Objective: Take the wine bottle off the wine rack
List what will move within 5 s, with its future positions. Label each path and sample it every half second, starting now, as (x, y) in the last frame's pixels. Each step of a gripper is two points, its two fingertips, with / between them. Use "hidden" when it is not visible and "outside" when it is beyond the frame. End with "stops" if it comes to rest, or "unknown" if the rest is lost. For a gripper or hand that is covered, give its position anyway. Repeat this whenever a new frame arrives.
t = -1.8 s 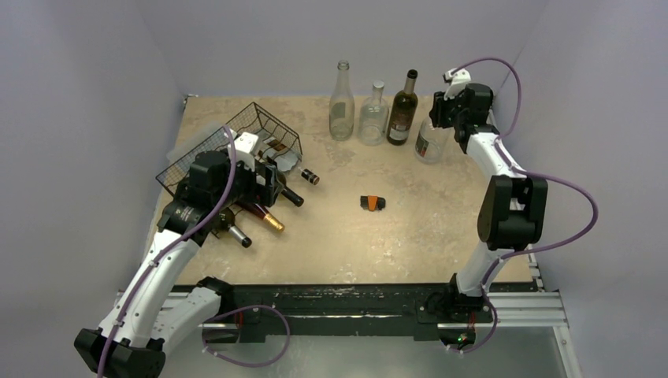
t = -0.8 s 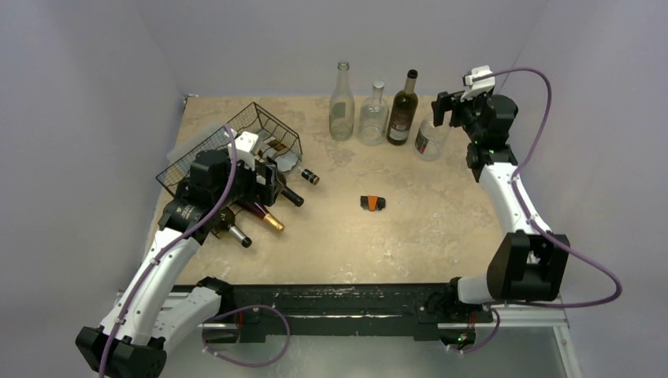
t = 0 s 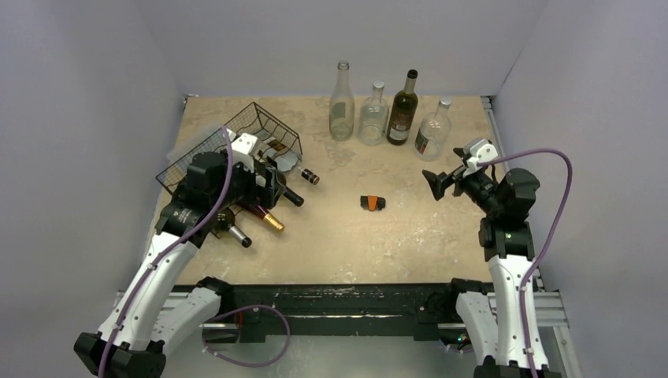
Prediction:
robot's left gripper: (255, 175)/(284, 187) (257, 178)/(285, 190) (256, 182)/(283, 191) (255, 192)/(281, 192) (246, 222)/(271, 206) (228, 244)/(254, 222) stops
robot's right gripper: (424, 169)/(454, 149) (422, 180)/(449, 157) (421, 182)/(448, 158) (420, 182)/(447, 159) (420, 183)/(446, 160) (419, 184)/(445, 160) stops

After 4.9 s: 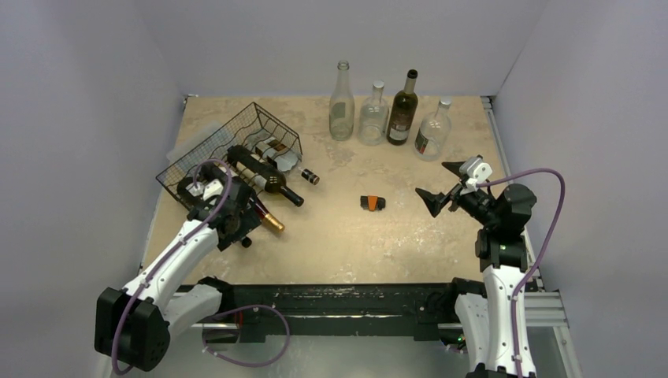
olive green wine bottle: (212, 210) (212, 210) (212, 210) (215, 215) (219, 221) (223, 227) (229, 232) (236, 235) (246, 242) (260, 251) (287, 254)
robot's left gripper: (229, 241)/(251, 226) (230, 238)/(248, 225) (233, 237)/(242, 229) (235, 239)/(242, 233) (242, 252)/(249, 246) (242, 259)/(250, 252) (243, 261)/(250, 254) (244, 260)/(250, 252) (246, 266)/(252, 258) (251, 275)/(259, 268) (270, 265)/(277, 259)
robot's right gripper: (417, 187)/(442, 163) (417, 187)/(442, 163) (417, 187)/(442, 163) (417, 187)/(442, 163) (417, 187)/(442, 163) (417, 187)/(442, 163) (417, 187)/(442, 163) (417, 188)/(442, 163) (417, 188)/(442, 163) (415, 190)/(439, 164) (409, 198)/(429, 169)

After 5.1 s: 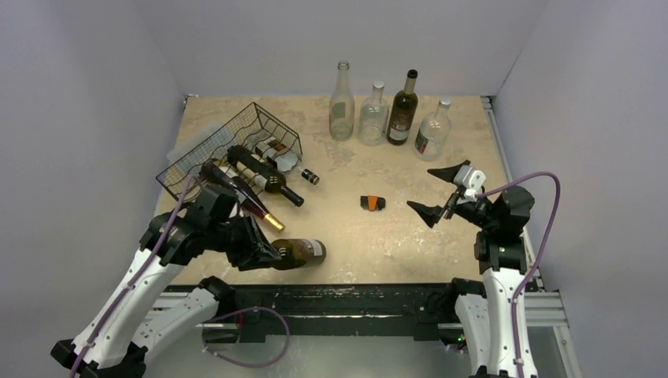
olive green wine bottle: (291, 254) (308, 241) (328, 232) (343, 227) (348, 225) (357, 220) (371, 213) (386, 205) (414, 189) (431, 175) (439, 166)
robot's left gripper: (272, 263)/(280, 257) (289, 247)/(297, 242) (307, 237)/(316, 233) (321, 231)/(330, 227) (326, 229)/(334, 225) (327, 229)/(348, 219) (321, 211)/(342, 201) (286, 182)/(312, 187) (258, 174)/(289, 185) stops
robot's right gripper: (408, 200)/(427, 170) (386, 225)/(392, 190) (349, 244)/(341, 209) (335, 246)/(327, 213) (330, 243)/(324, 216) (335, 242)/(328, 215) (348, 243)/(341, 216) (369, 219)/(368, 191) (395, 196)/(401, 170) (412, 175)/(427, 154) (422, 161)/(441, 145)

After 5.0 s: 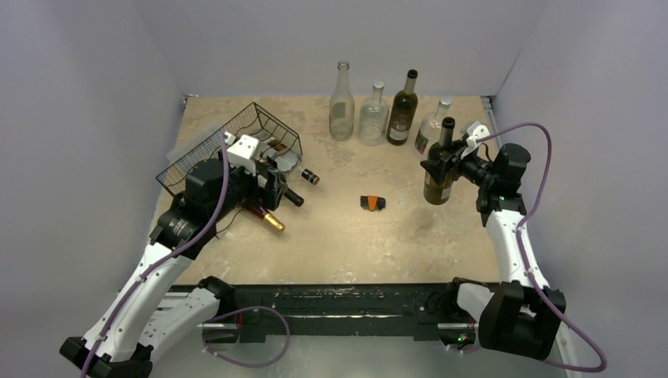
olive green wine bottle: (439, 165) (442, 154) (455, 142) (461, 145) (460, 148) (456, 152) stops
robot's left gripper: (254, 171)/(286, 184) (255, 171)/(286, 184) (255, 171)/(286, 184) (256, 172)/(287, 185) (257, 172)/(288, 185) (257, 172)/(288, 185) (256, 171)/(287, 185) (255, 171)/(287, 185) (253, 171)/(285, 184) (258, 174)/(289, 187) (265, 191)/(294, 200)
robot's right gripper: (422, 160)/(441, 144) (427, 144)/(447, 132) (444, 127)/(468, 122) (453, 129)/(477, 130) (452, 132)/(476, 134) (450, 124)/(480, 124) (456, 115)/(489, 111) (460, 120)/(497, 112) (434, 152)/(464, 130) (420, 179)/(445, 156) (422, 178)/(447, 155)

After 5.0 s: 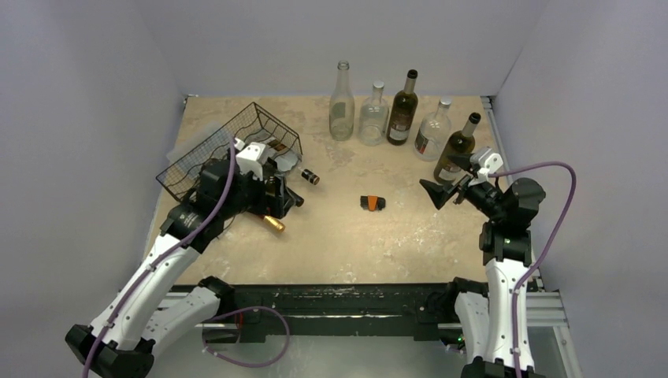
gold-capped dark red wine bottle: (239, 193) (239, 193) (239, 193) (239, 193) (239, 193) (239, 193) (239, 193) (239, 196) (240, 199) (241, 204) (244, 210)
robot's left gripper: (265, 191)/(294, 200) (266, 202)/(292, 204) (257, 219)/(282, 210) (240, 231)/(268, 213) (247, 219)/(273, 202) (251, 221)/(275, 206) (253, 220)/(271, 208) (255, 218)/(268, 209) (255, 219)/(264, 213) (252, 228)/(261, 221) (255, 235)/(265, 228)

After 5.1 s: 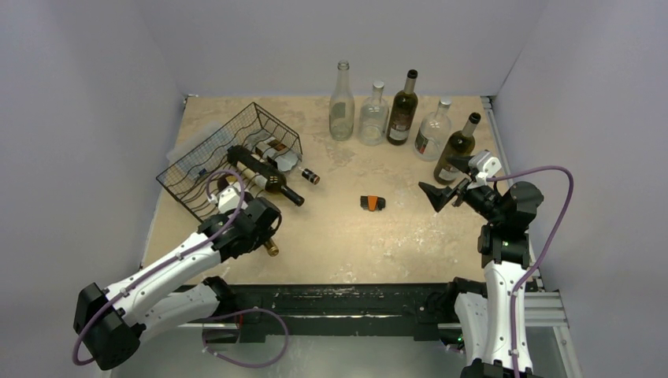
gold-capped dark red wine bottle: (245, 212) (250, 215) (257, 220) (262, 222) (266, 223) (267, 223) stops
robot's left gripper: (257, 237)/(267, 229) (264, 240)/(273, 232) (272, 245)/(280, 237) (278, 246)/(286, 238) (285, 247)/(293, 239) (287, 246)/(295, 238) (289, 247)/(297, 240) (289, 249)/(298, 242) (288, 249)/(301, 239) (287, 244)/(304, 231) (283, 242)/(300, 228)
robot's right gripper: (420, 181)/(446, 157) (391, 211)/(402, 179) (368, 233)/(368, 201) (331, 242)/(334, 224) (303, 247)/(311, 237) (301, 254)/(307, 249) (301, 259)/(306, 257) (303, 261)/(306, 260) (304, 259)/(307, 259) (308, 258)/(311, 257) (310, 257)/(313, 256)

